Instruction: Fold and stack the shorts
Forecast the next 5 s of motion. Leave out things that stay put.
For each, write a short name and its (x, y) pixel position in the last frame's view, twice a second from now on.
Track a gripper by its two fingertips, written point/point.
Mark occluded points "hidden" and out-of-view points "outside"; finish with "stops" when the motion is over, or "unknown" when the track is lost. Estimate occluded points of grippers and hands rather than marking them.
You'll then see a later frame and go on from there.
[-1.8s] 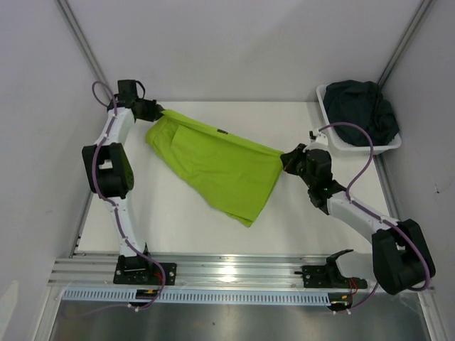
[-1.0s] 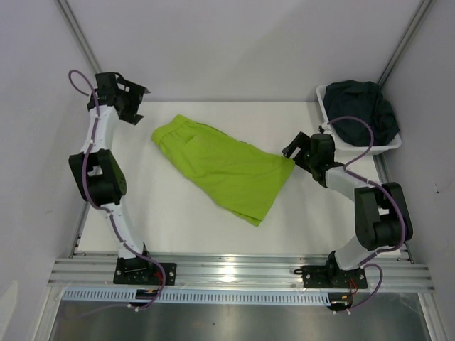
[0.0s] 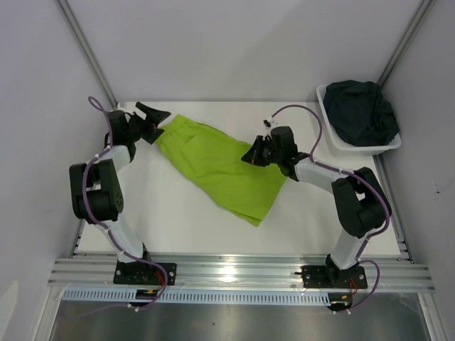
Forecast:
lime green shorts: (223, 169) (223, 169) (223, 169) (223, 169) (223, 169) (228, 177) (234, 187) (240, 194) (245, 196) stops
robot's left gripper: (164, 129)/(170, 114) (171, 139)/(177, 124) (168, 137)/(176, 123) (157, 144)/(167, 129) (153, 158)/(162, 142) (150, 155)/(160, 139) (151, 156)/(161, 140) (162, 173)/(171, 158) (162, 181)/(172, 165) (166, 193)/(174, 175) (176, 180)/(181, 163)
robot's right gripper: (242, 158)/(242, 158) (236, 165)/(236, 165) (232, 170)/(232, 170) (204, 176)/(215, 171) (211, 189)/(222, 179) (215, 200)/(224, 189) (223, 196)/(223, 196) (244, 221)/(244, 221) stops

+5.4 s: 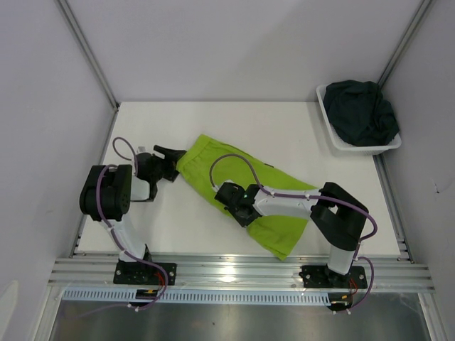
lime green shorts: (248, 197) (250, 197) (251, 197) (245, 194) (240, 194) (240, 196) (239, 194) (237, 190) (238, 185) (241, 186) (241, 190)
robot's left gripper: (182, 166)/(185, 151) (187, 163)/(191, 150) (195, 156)/(196, 155) (186, 143)/(186, 143) (183, 149)/(183, 149) (180, 153)/(181, 153) (189, 155)/(190, 155) (200, 160)/(202, 161) (215, 154)/(217, 155) (223, 156)/(224, 157) (242, 165)/(244, 166)
robot's right gripper: (247, 221)/(247, 220) (247, 221)/(247, 221) (245, 221)/(245, 221) (235, 213)/(244, 207) (223, 192)/(223, 192) (231, 192)/(231, 192) (230, 191)/(230, 191) (214, 179)/(214, 179) (221, 171)/(222, 171) (255, 159)/(265, 163) (264, 183)/(270, 186)

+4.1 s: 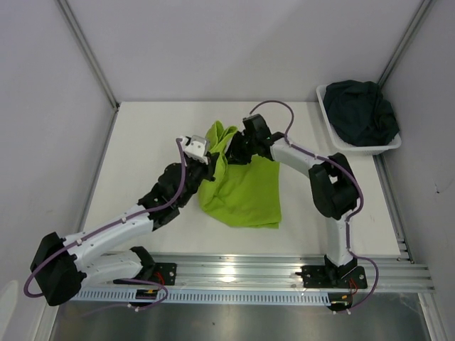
lime green shorts: (240, 183) (241, 187) (241, 191) stops
robot's left gripper: (217, 152)/(218, 152) (226, 159)/(227, 159) (246, 169)/(248, 170) (255, 174)/(264, 181) (252, 170)/(272, 186) (225, 162)/(245, 168) (230, 171)/(248, 175) (233, 177)/(249, 179) (217, 155)/(233, 156) (212, 164)/(226, 161) (219, 174)/(232, 168)
robot's right gripper: (223, 160)/(228, 162) (266, 167)/(276, 171) (261, 182)/(266, 184) (258, 176)/(262, 177) (263, 173)/(268, 175) (260, 173)/(270, 177) (251, 176)/(260, 178) (259, 177)/(260, 177) (256, 161)/(268, 165) (229, 189)/(231, 190) (218, 209)/(219, 209)

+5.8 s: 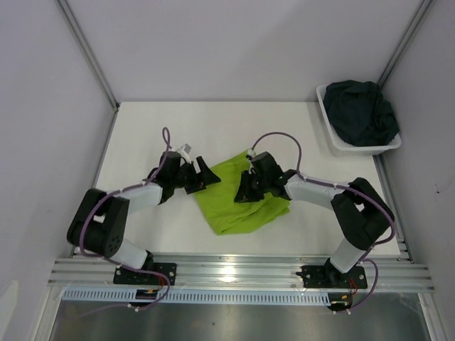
lime green shorts: (240, 193) (239, 192) (237, 192) (237, 191) (240, 189) (257, 192) (258, 192) (258, 192) (238, 197) (206, 203) (176, 208)
robot's left gripper: (206, 186)/(220, 179) (193, 159)/(211, 154) (188, 170)/(207, 165) (185, 171)/(204, 167) (184, 175)/(204, 171) (194, 174)/(214, 172) (219, 166)/(239, 166) (227, 178)/(246, 179) (239, 182)/(239, 182) (183, 194)/(183, 194) (139, 194)/(160, 181)
robot's right gripper: (235, 200)/(238, 200) (243, 201)/(262, 206) (241, 215)/(257, 231) (242, 207)/(254, 225) (255, 213)/(255, 213) (282, 199)/(293, 203) (284, 201)/(300, 206) (287, 206)/(295, 209) (284, 206)/(284, 206) (233, 213)/(233, 213) (204, 219)/(208, 218)

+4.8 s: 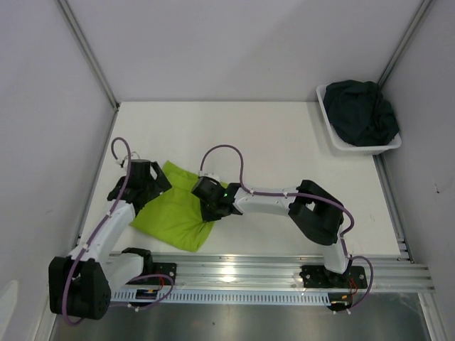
lime green shorts: (176, 208) (176, 208) (172, 206) (159, 206) (145, 205) (141, 204) (143, 201) stops
robot's left gripper: (145, 197)/(165, 184) (138, 188)/(159, 174) (139, 187)/(160, 174) (133, 183)/(155, 170) (128, 180)/(150, 167) (127, 180)/(150, 168) (129, 179)/(152, 168) (142, 173)/(164, 164) (165, 175)/(186, 168) (174, 173)/(195, 168) (176, 177)/(197, 173)
robot's right gripper: (205, 219)/(205, 219) (207, 213)/(223, 212) (202, 207)/(218, 207) (182, 201)/(196, 197) (161, 210)/(175, 203) (167, 198)/(178, 193) (170, 194)/(186, 187) (226, 139)/(246, 137) (327, 109)/(342, 122) (336, 101)/(349, 113) (340, 107)/(343, 109)

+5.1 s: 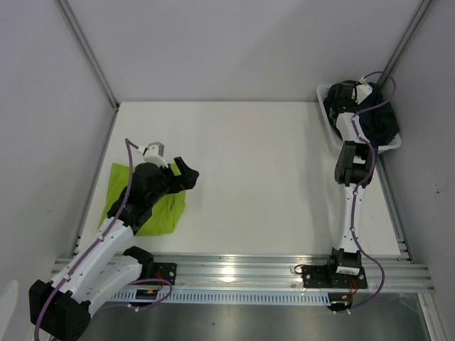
dark teal shorts: (360, 114) (359, 106) (348, 75) (273, 196) (251, 201) (255, 202) (259, 205) (262, 205) (264, 205) (267, 207) (267, 207)
robot's left gripper: (176, 176)/(197, 172) (177, 178)/(198, 175) (173, 172)/(194, 169) (159, 172)/(179, 171) (155, 172)/(175, 170) (168, 173)/(189, 171) (166, 184)/(187, 179) (147, 187)/(170, 178) (157, 187)/(180, 179) (176, 190)/(197, 184) (189, 196)/(210, 192)
robot's right gripper: (341, 108)/(342, 109) (360, 58)/(360, 58) outside (254, 136)/(254, 136) (264, 147)/(264, 147) (270, 183)/(288, 183) (232, 209)/(251, 202) (223, 214)/(238, 205) (253, 195)/(253, 195) (263, 197)/(272, 194) (265, 200)/(272, 197)

